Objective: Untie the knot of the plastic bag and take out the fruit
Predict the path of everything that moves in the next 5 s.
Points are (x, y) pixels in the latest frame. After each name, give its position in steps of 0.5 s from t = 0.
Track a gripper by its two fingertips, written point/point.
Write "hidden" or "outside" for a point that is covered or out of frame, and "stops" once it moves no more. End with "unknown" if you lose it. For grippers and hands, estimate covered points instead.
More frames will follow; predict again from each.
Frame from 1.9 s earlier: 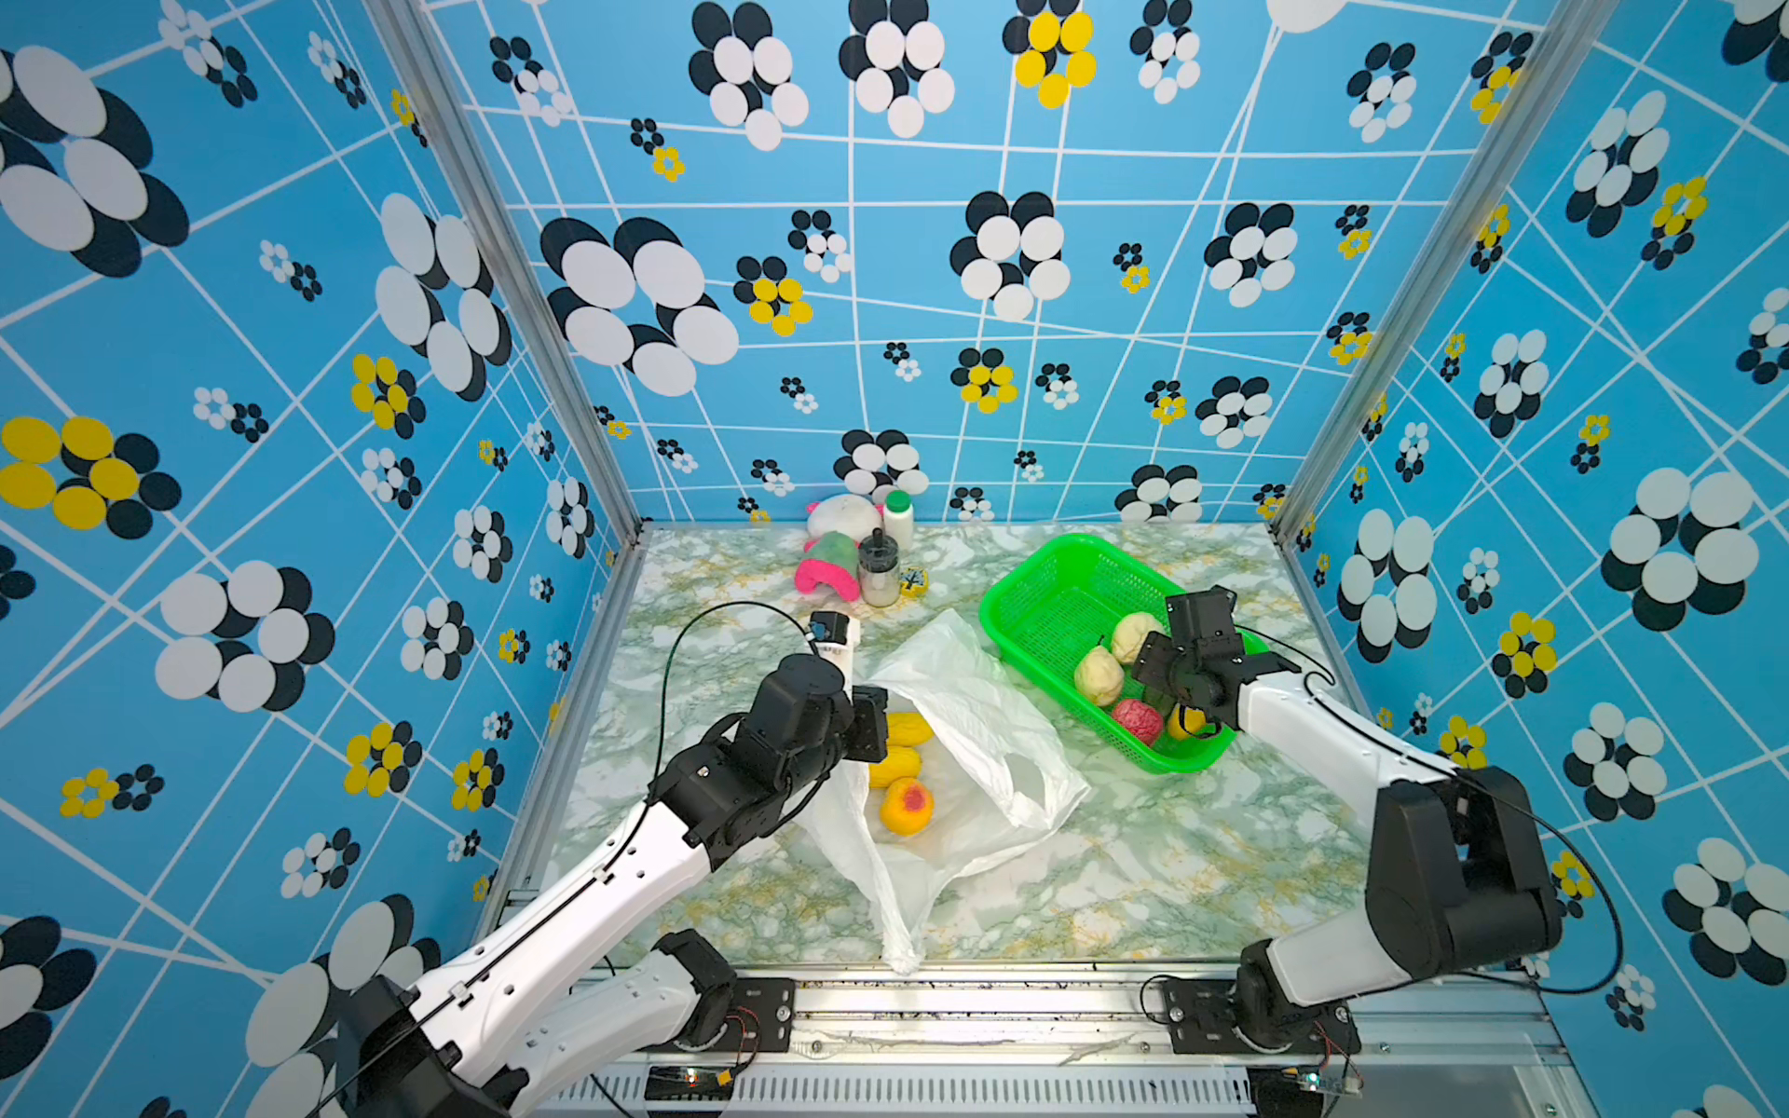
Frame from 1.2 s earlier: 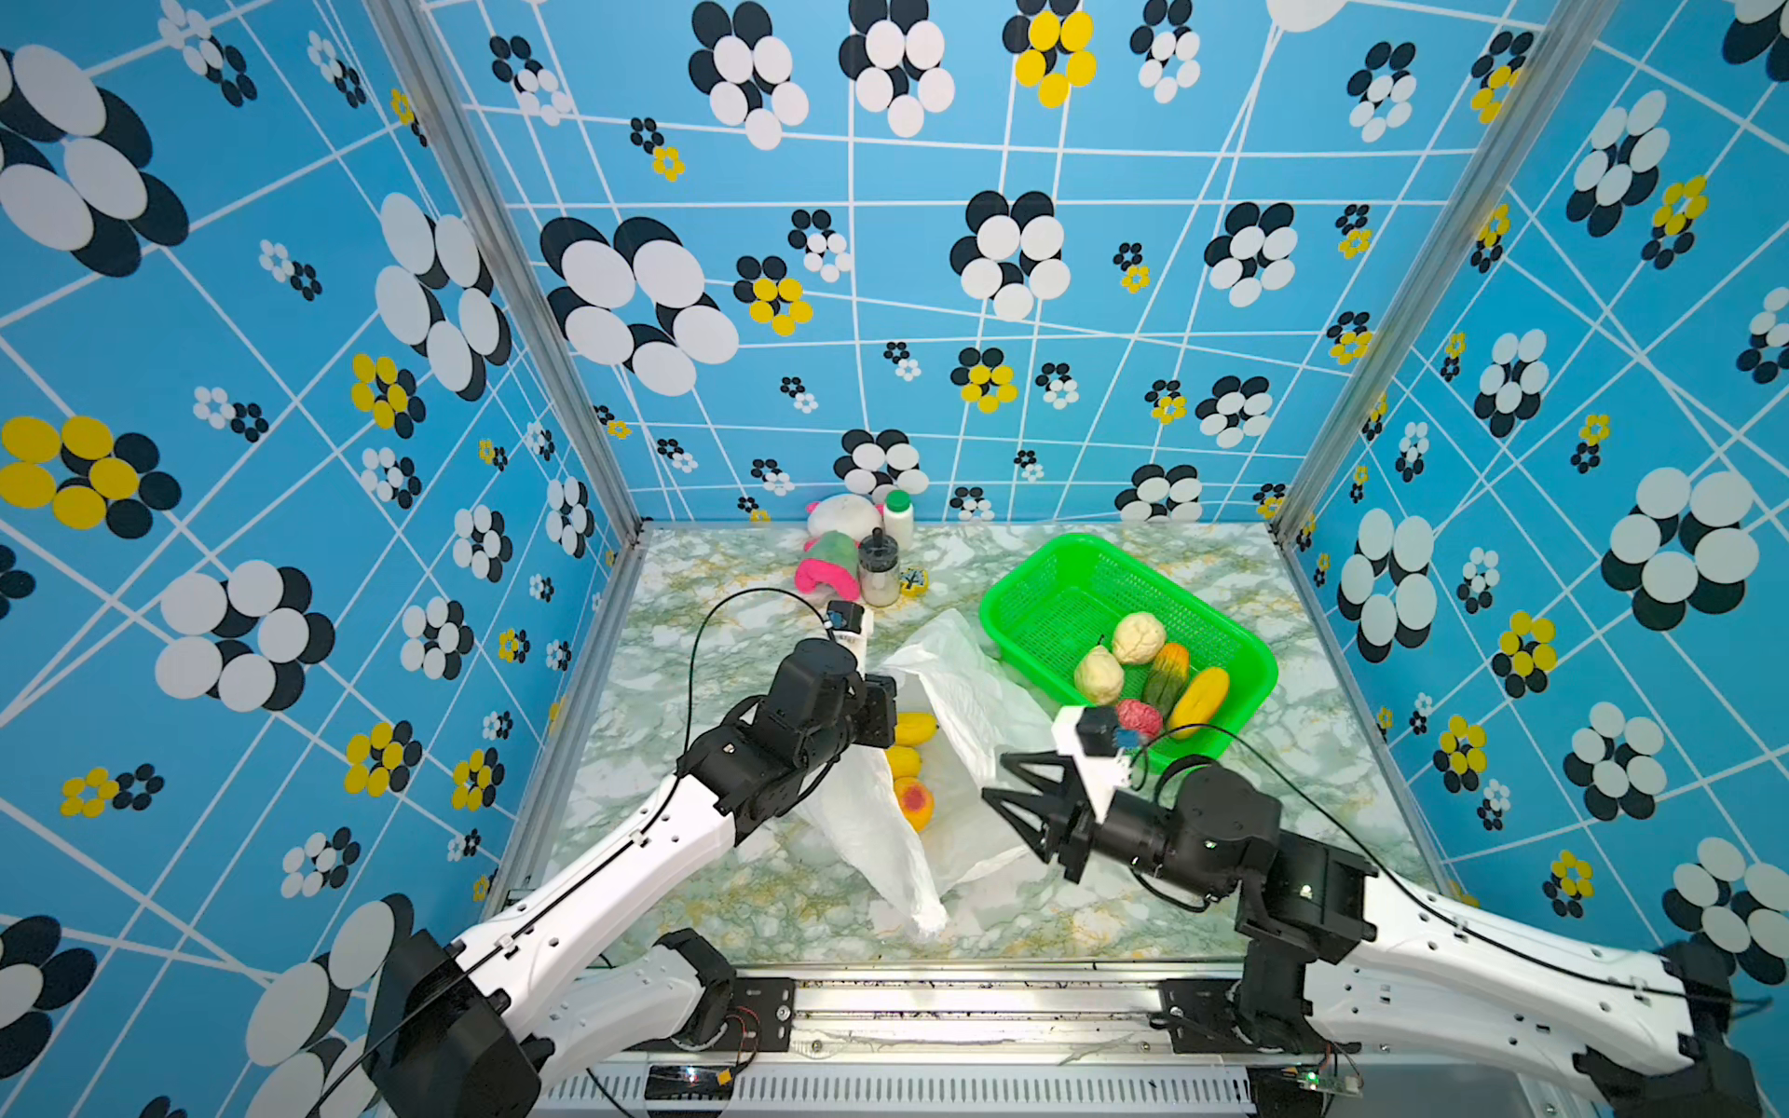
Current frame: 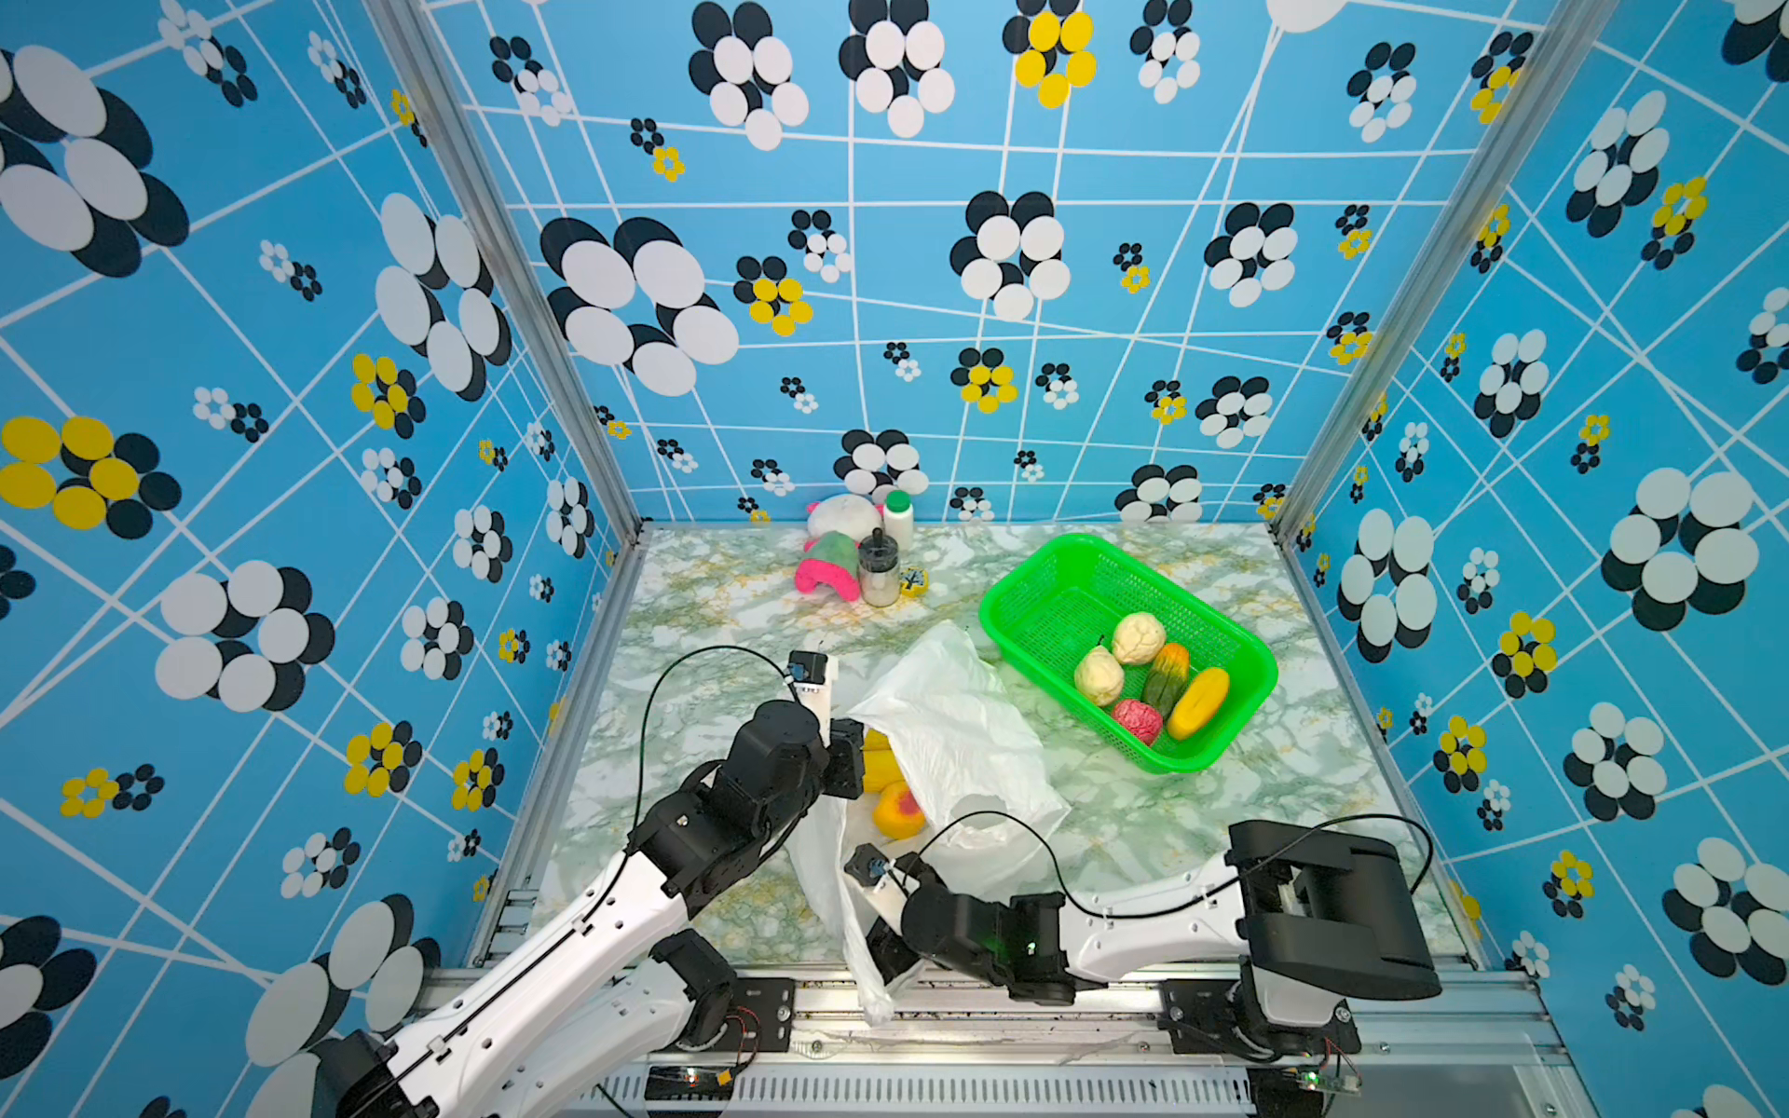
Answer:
yellow-red peach: (900, 811) (896, 817) (896, 819) (900, 815) (912, 800) (983, 757) (1092, 702) (1180, 665) hidden hidden hidden
robot's right gripper: (837, 932)/(874, 873) (868, 841)/(928, 793) (881, 832)/(941, 795) (889, 822)/(929, 797) (892, 813)/(931, 784) (919, 818)/(949, 776) (1066, 684)/(1115, 674) (1145, 690)/(1187, 706) (1126, 666)/(1168, 681) (1066, 603)/(1105, 612) (1052, 616)/(1092, 625)

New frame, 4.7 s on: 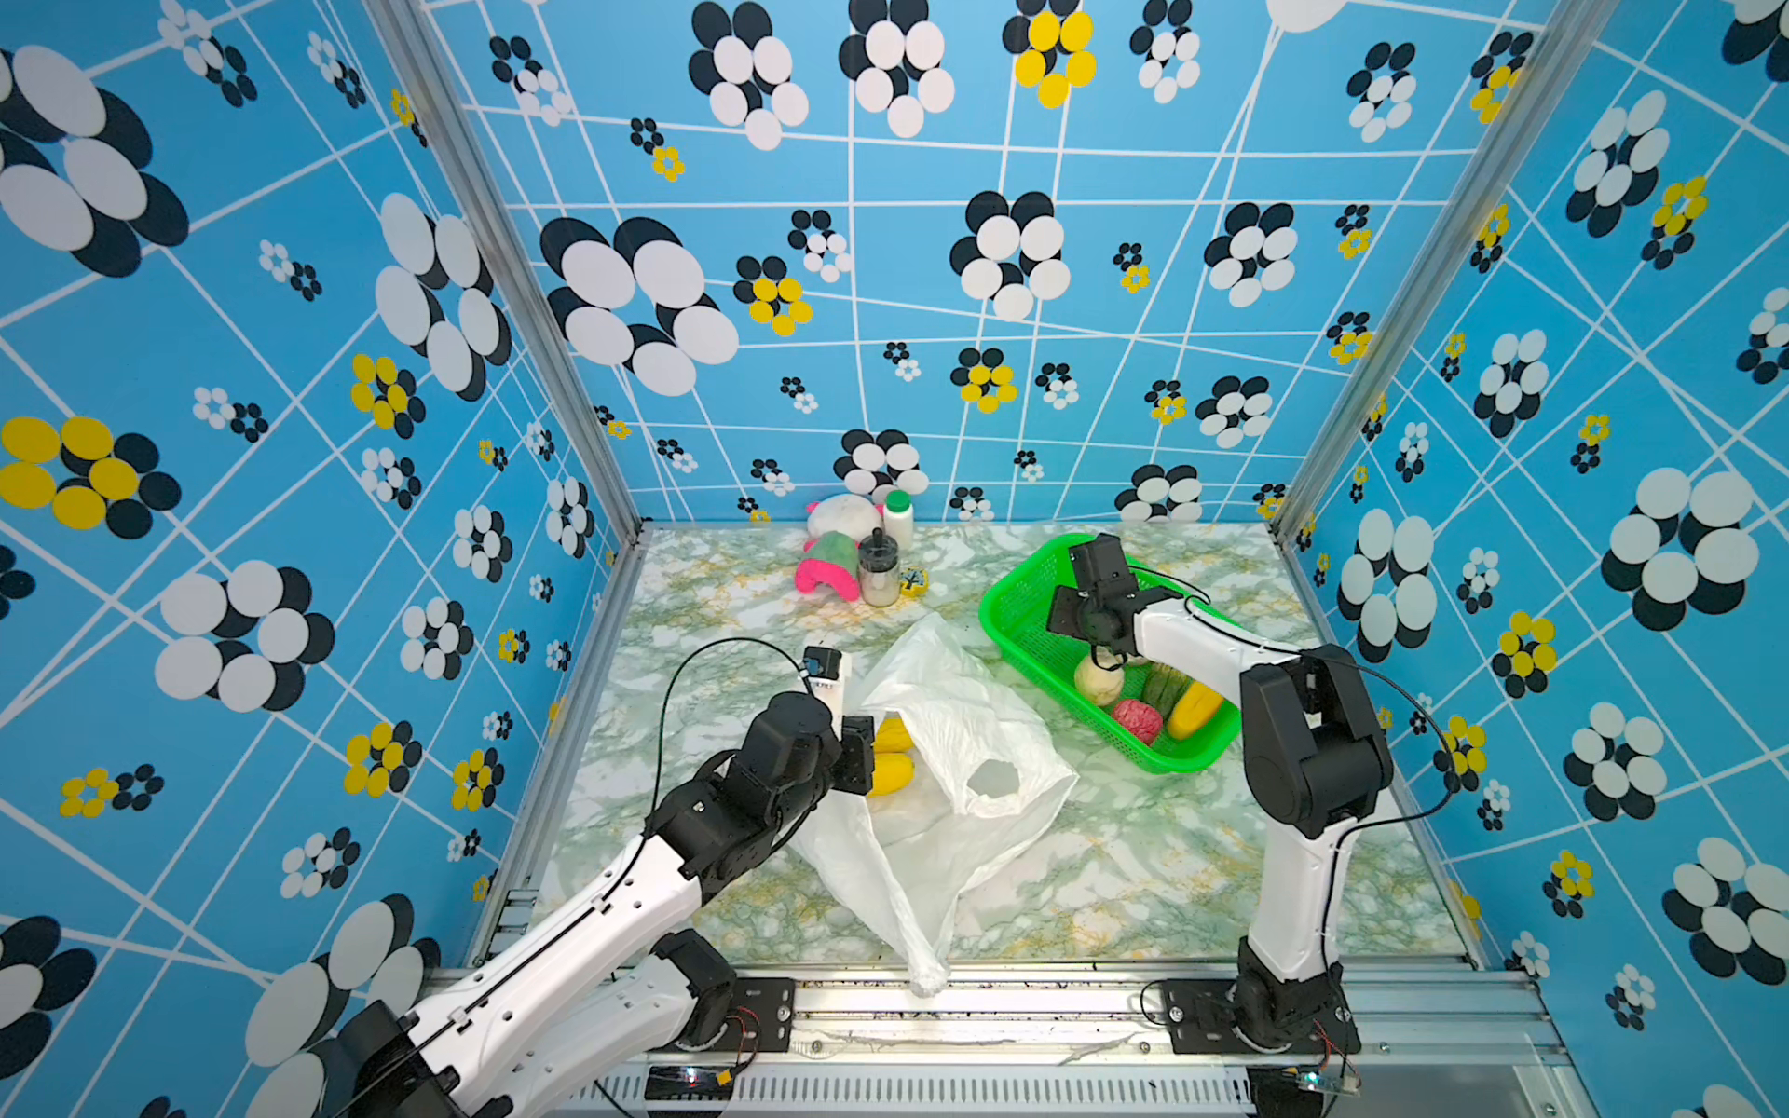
white plastic bag: (931, 791) (928, 791) (930, 791) (928, 790) (920, 788) (920, 780) (917, 764) (914, 748) (911, 732) (939, 760) (945, 768)
long yellow fruit: (883, 771) (883, 771) (883, 771) (885, 771) (889, 771) (892, 769) hidden hidden hidden (959, 799) (954, 806)
long yellow fruit: (883, 738) (881, 738) (882, 738) (885, 737) (889, 735) (892, 729) hidden hidden hidden (908, 774) (906, 781)
robot's left gripper: (873, 721)/(873, 721) (868, 719)/(868, 719) (866, 721)/(866, 721) (881, 704)/(881, 704) (882, 702)/(882, 702) (876, 698)/(876, 698) (851, 678)/(851, 678) (856, 681)/(856, 681) (855, 677)/(855, 677) (891, 741)/(891, 741) (892, 746)/(892, 746)
robot's right gripper: (1056, 610)/(1093, 619) (1050, 624)/(1099, 635) (1033, 633)/(1080, 634) (943, 789)/(966, 751) (893, 773)/(919, 753) (891, 758)/(943, 737) (883, 729)/(941, 717) (848, 691)/(900, 690) (879, 704)/(903, 703) (914, 728)/(933, 726) (931, 744)/(944, 739)

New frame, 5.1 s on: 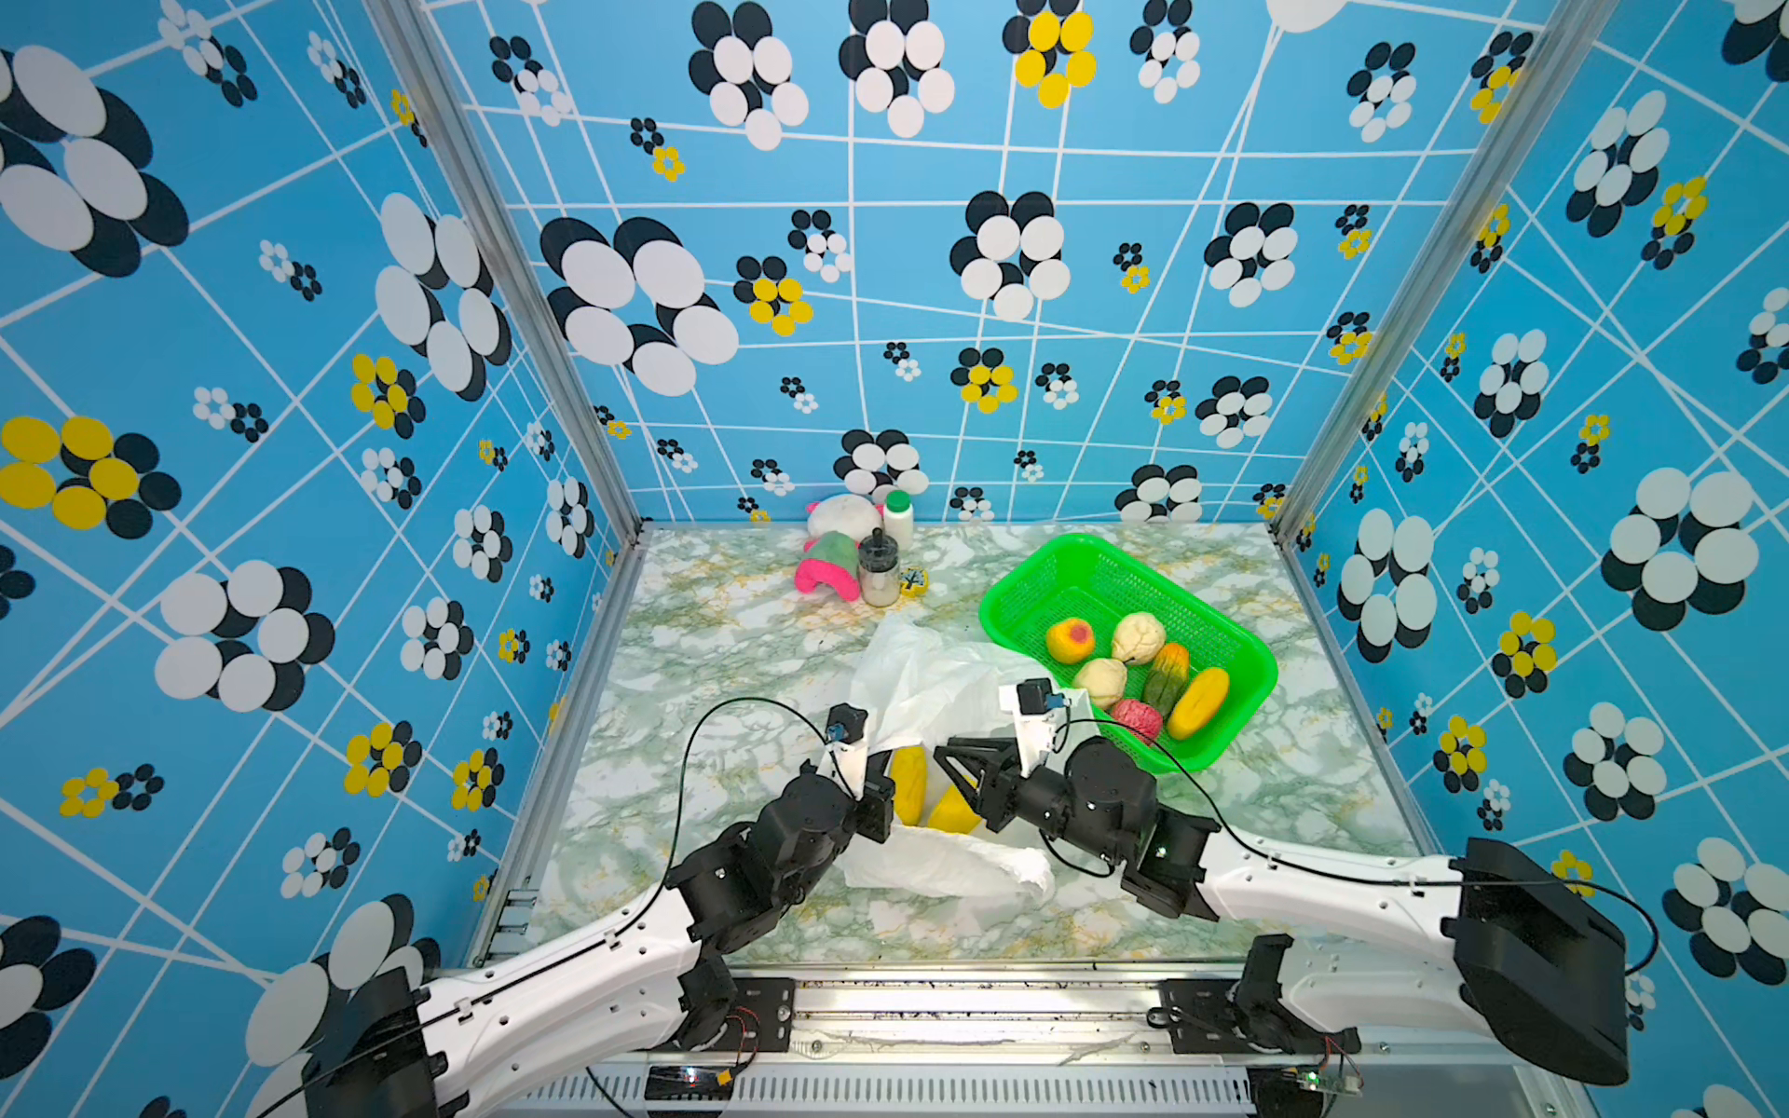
white plastic bag: (945, 769) (967, 766) (970, 771) (956, 791) (949, 793) (942, 795) (934, 796) (923, 795) (913, 794) stops
long yellow fruit: (953, 808) (942, 813) (931, 813) (920, 822) (919, 817) (918, 812) (913, 807) (895, 806) (880, 805) (884, 800) (918, 791)
long yellow fruit: (906, 783) (911, 771) (911, 771) (911, 783) (910, 782) (909, 781) (905, 778) (888, 766) (874, 757) stops
robot's left gripper: (893, 744)/(893, 744) (904, 707)/(904, 707) (920, 716)/(920, 716) (920, 745)/(920, 745) (917, 761)/(917, 761) (906, 767)/(906, 767) (895, 753)/(895, 753) (859, 710)/(859, 710) (868, 724)/(868, 724) stops
robot's right gripper: (935, 753)/(947, 746) (910, 889)/(934, 844) (869, 935)/(902, 887) (927, 853)/(950, 835) (913, 903)/(962, 858) (926, 833)/(987, 793) (902, 830)/(957, 792) (868, 837)/(904, 804) (842, 832)/(888, 793) (861, 826)/(880, 808) (911, 823)/(925, 803)

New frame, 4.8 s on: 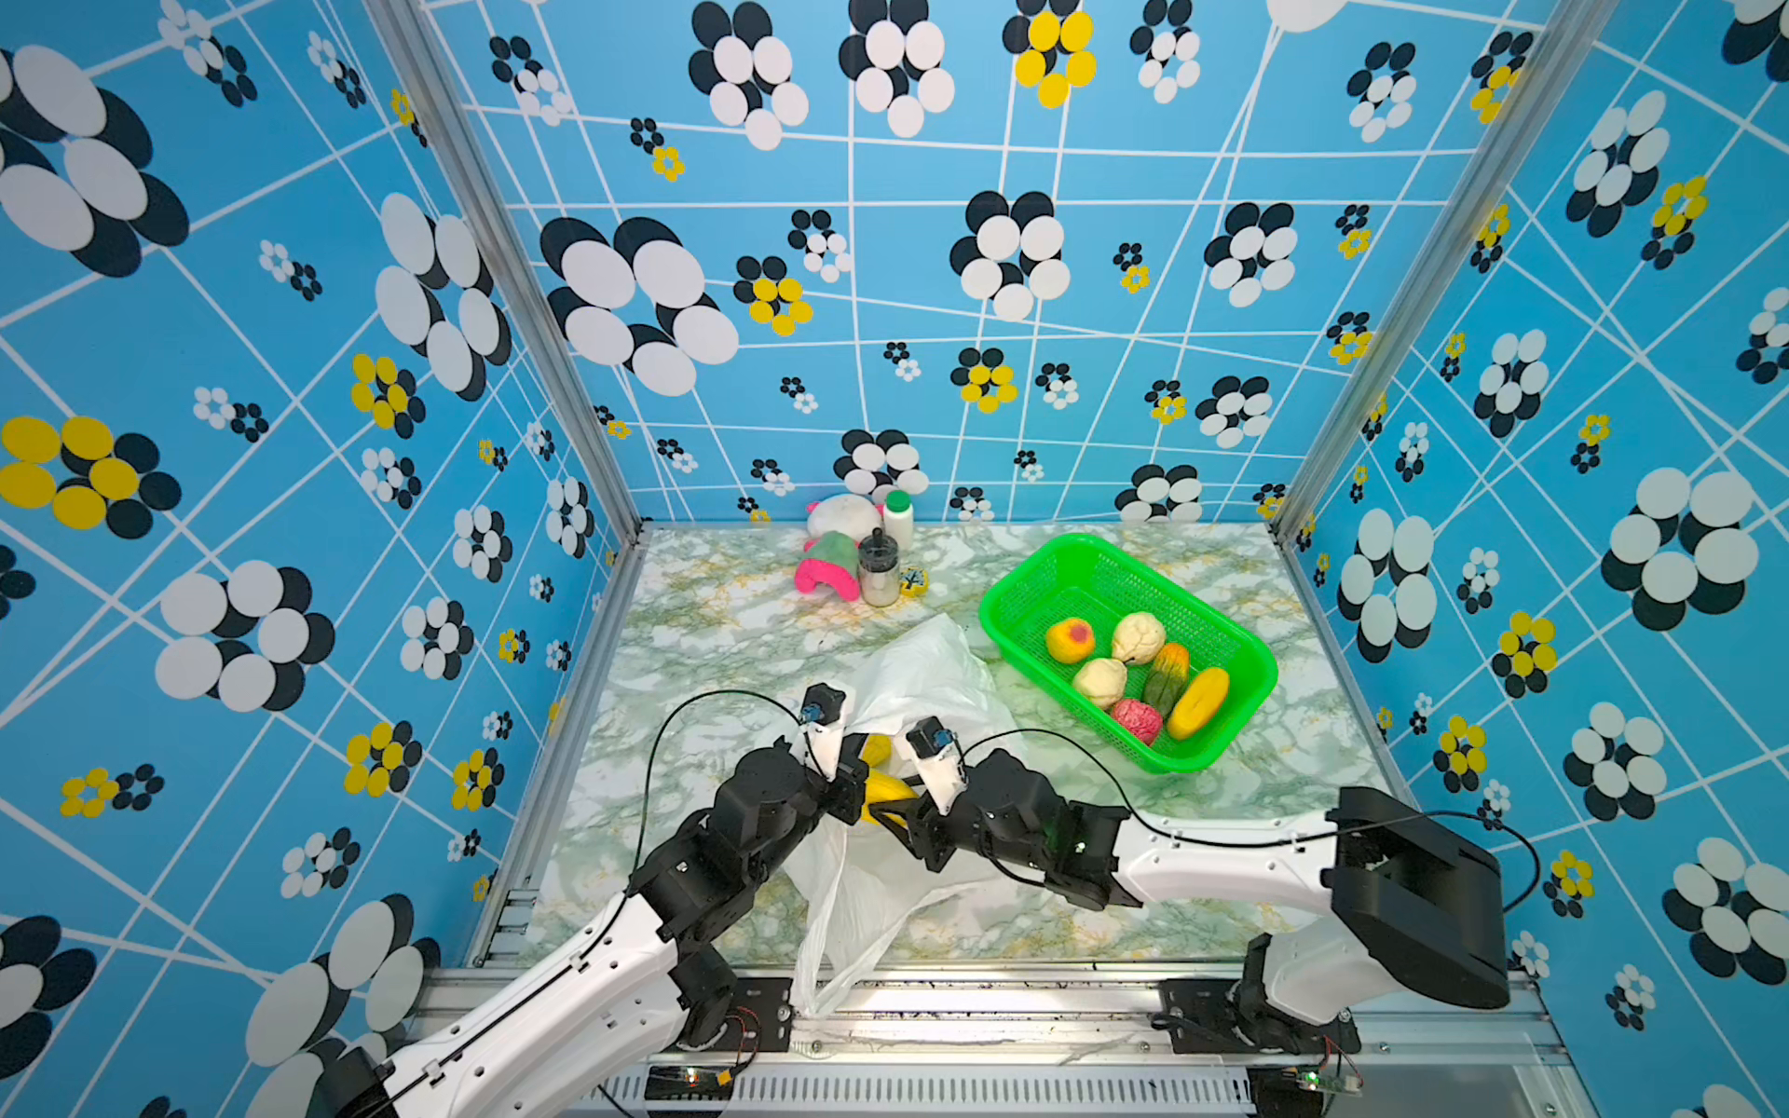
long yellow fruit: (892, 794) (948, 788) (1041, 708) (1088, 625) (1109, 587) (1101, 606) stops
robot's right gripper: (871, 810)/(888, 791) (955, 809)/(969, 788) (1074, 707)/(1095, 702) (1144, 625)/(1164, 632) (1100, 582)/(1124, 588) (1090, 599)/(1130, 610) (1021, 649)/(1061, 639) (923, 817)/(947, 781) (847, 797)/(885, 759) (841, 777)/(895, 732) (844, 766)/(895, 728)

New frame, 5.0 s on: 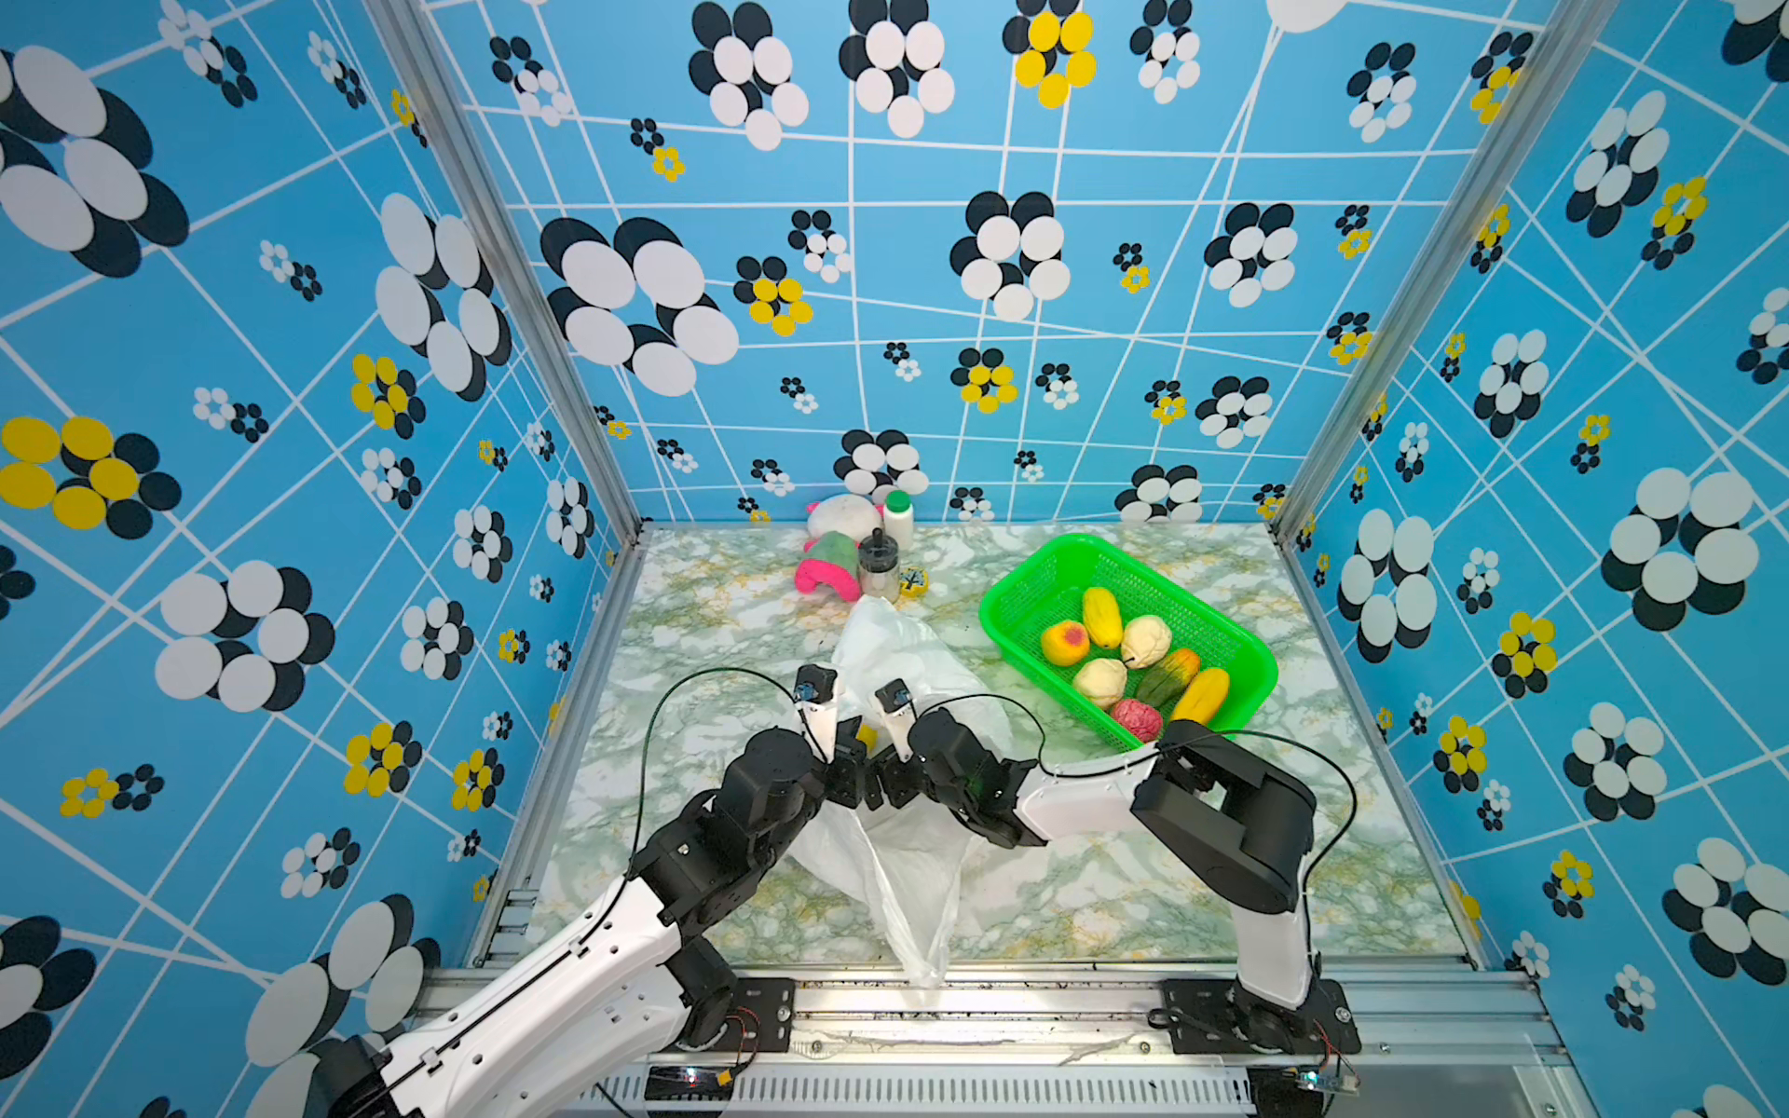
white plastic bag: (894, 771) (881, 763) (870, 763) (872, 779) (883, 785) (881, 780) (878, 755) (861, 716) (843, 692) (861, 682) (858, 691)
long yellow fruit: (867, 738) hidden hidden hidden hidden (886, 758) (970, 738) (1109, 640) (1162, 630) (1182, 646) (1180, 661)
robot's left gripper: (861, 713)/(861, 713) (872, 717)/(872, 717) (840, 724)/(840, 724) (854, 720)/(854, 720) (873, 749)/(873, 749) (863, 730)/(863, 730) (854, 701)/(854, 701) (811, 609)/(811, 609) (821, 571)/(821, 571) (857, 552)/(857, 552) (890, 556)/(890, 556)
robot's right gripper: (845, 763)/(897, 727) (810, 744)/(861, 714) (795, 744)/(844, 717) (840, 762)/(861, 751) (879, 744)/(897, 738) (873, 782)/(887, 772) (960, 788)/(973, 775) (1127, 644)/(1144, 648) (1158, 657)/(1173, 664) (1170, 674)/(1191, 685) (1158, 666)/(1208, 694)

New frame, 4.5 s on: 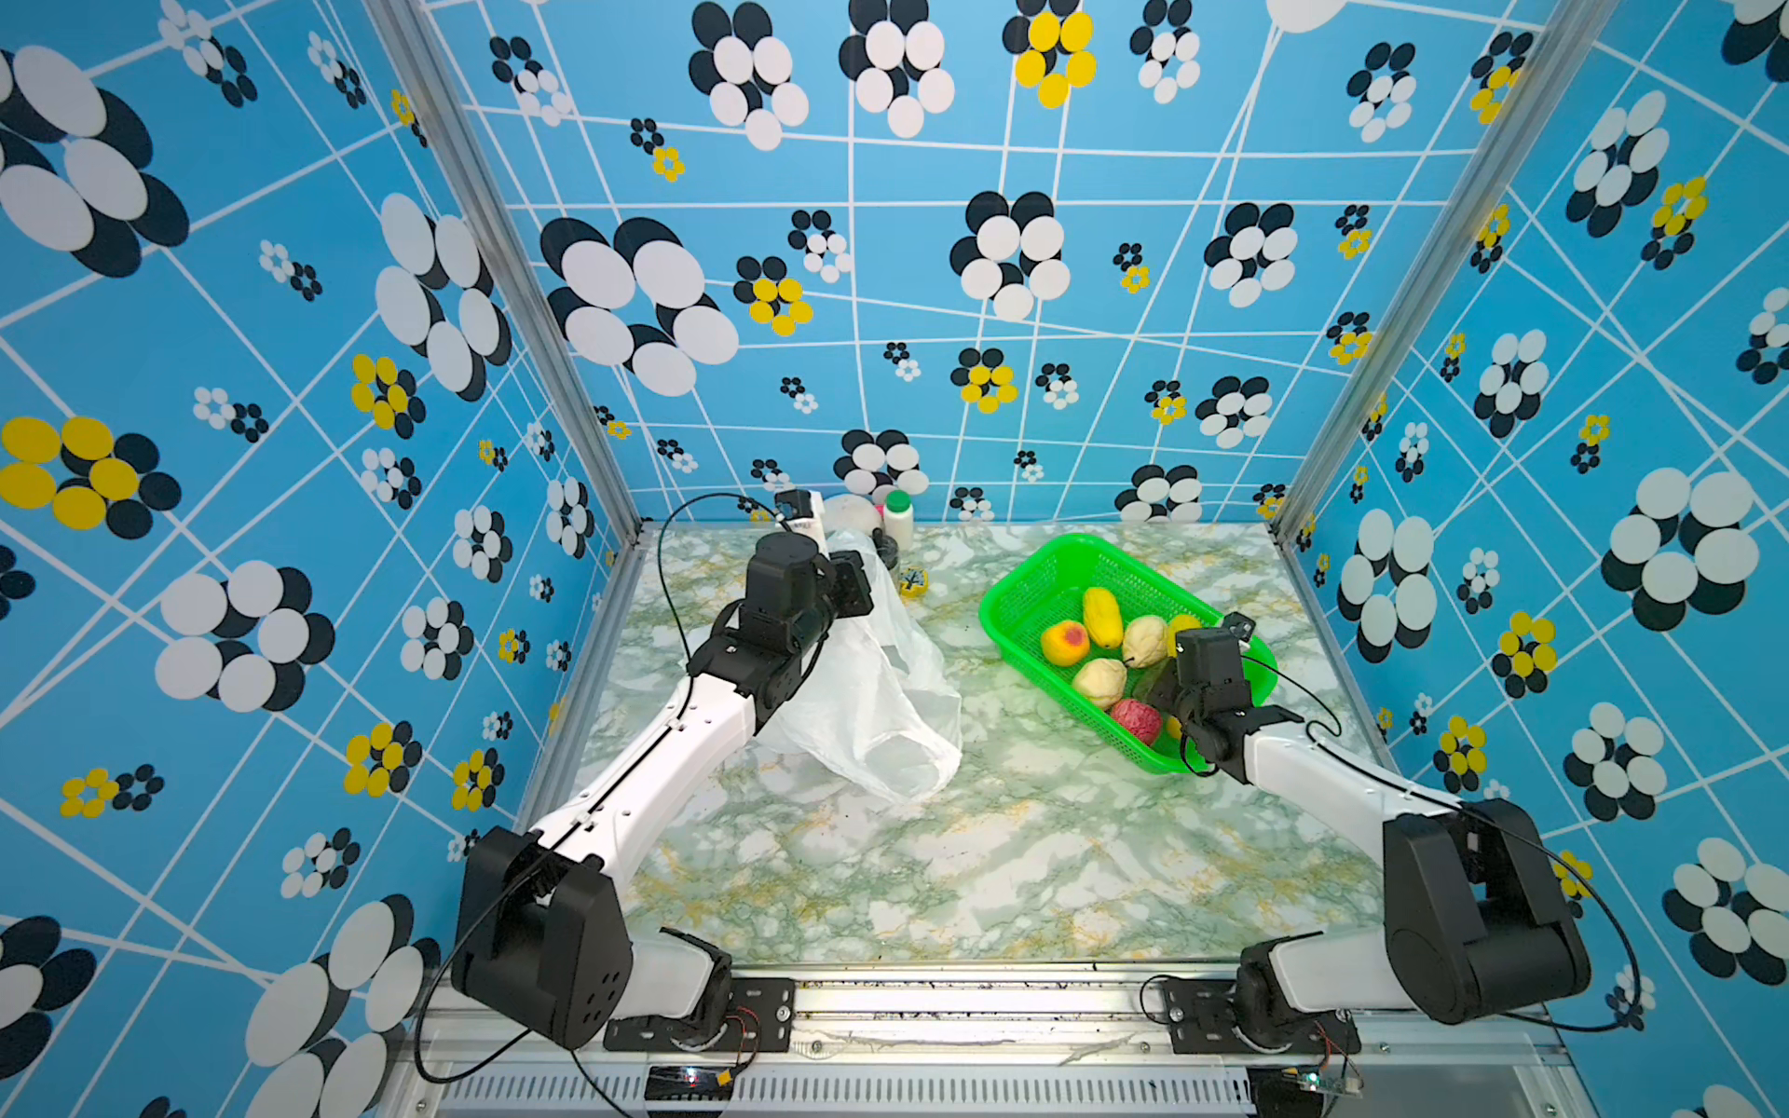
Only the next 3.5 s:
white plastic bag: (861, 682) (858, 691) (854, 701) (848, 716) (844, 716) (844, 718) (861, 721) (866, 721)
long yellow fruit: (1101, 615) (1100, 616) (1099, 617) (1099, 618) (1099, 618) (1099, 618) (1072, 606) (1065, 604)
long yellow fruit: (1182, 646) (1180, 661) (1178, 676) (1177, 682) (1177, 682) (1177, 682) (1143, 675) (1133, 674)
cream round fruit: (1143, 640) (1142, 639) (1141, 638) (1140, 637) (1140, 637) (1140, 637) (1116, 618) (1108, 615)
orange and green pineapple: (1168, 676) (1171, 674) (1173, 672) (1174, 671) (1174, 671) (1174, 671) (1150, 651) (1141, 646)
robot's left gripper: (857, 552)/(857, 552) (890, 556)/(890, 556) (839, 580)/(905, 576) (752, 591)/(822, 574) (631, 744)/(697, 706) (626, 732)/(692, 697) (695, 669)/(762, 663) (696, 669)/(763, 664)
robot's right gripper: (1170, 674)/(1191, 685) (1158, 666)/(1208, 694) (1195, 625)/(1259, 665) (1250, 608)/(1330, 641) (1237, 676)/(1317, 700) (1237, 684)/(1309, 715) (1192, 652)/(1261, 667) (1182, 652)/(1251, 663)

